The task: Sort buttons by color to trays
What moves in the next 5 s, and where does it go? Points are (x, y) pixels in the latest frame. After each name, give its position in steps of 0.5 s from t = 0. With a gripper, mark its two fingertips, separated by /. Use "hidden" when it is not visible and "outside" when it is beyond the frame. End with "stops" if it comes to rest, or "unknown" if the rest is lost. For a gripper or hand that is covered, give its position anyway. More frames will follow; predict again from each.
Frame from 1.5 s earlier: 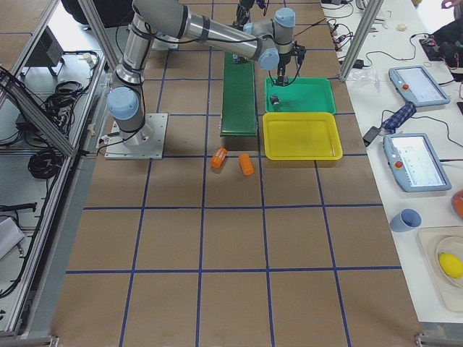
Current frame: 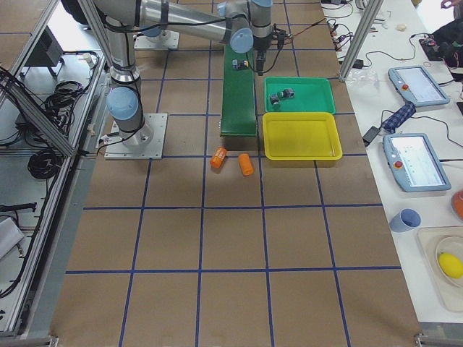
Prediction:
yellow-capped push button: (241, 65) (241, 67) (241, 69) (241, 71) (240, 72) (239, 74) (249, 85) (265, 102) (282, 119) (288, 127) (292, 134)
robot's right gripper: (264, 62)/(262, 76) (245, 62)/(242, 75) (243, 59)/(242, 71) (242, 61)/(242, 73) (241, 69)/(241, 81) (241, 75)/(241, 81) (249, 72)/(248, 77) (273, 89)/(272, 94) (288, 118)/(288, 123) (296, 127)/(296, 133) (299, 128)/(299, 138)

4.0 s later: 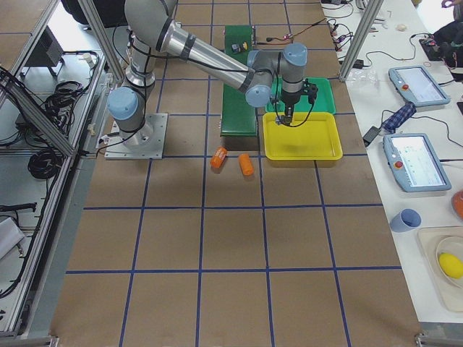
yellow-capped push button: (284, 120) (288, 127) (293, 135) (294, 138) stops
yellow-capped push button: (239, 48) (239, 50) (239, 52) (239, 54) (239, 56) (239, 58) (239, 61) (239, 63) (239, 65) (239, 67) (245, 73)
robot's right gripper: (289, 120)/(288, 125) (296, 128)/(296, 133) (299, 127)/(299, 138) (291, 92)/(291, 107) (265, 52)/(266, 66) (248, 55)/(250, 67) (244, 55)/(246, 67) (242, 56)/(244, 67) (240, 60)/(242, 71) (240, 64)/(241, 73) (242, 68)/(243, 73)

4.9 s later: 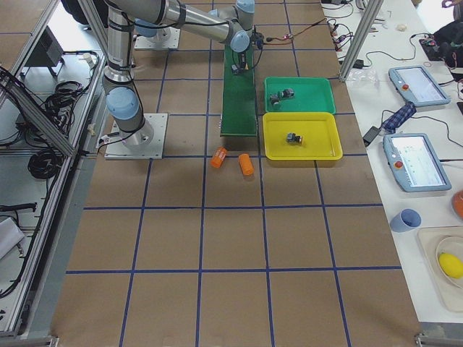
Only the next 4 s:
yellow-capped push button: (239, 69) (258, 83) (277, 98) (296, 112) (295, 119) (295, 125) stops
robot's right gripper: (241, 68)/(241, 73) (257, 73)/(257, 78) (287, 90)/(287, 96) (299, 112)/(300, 117) (301, 112)/(302, 123) (282, 80)/(282, 95) (244, 47)/(244, 60) (235, 49)/(235, 62) (236, 50)/(235, 64)

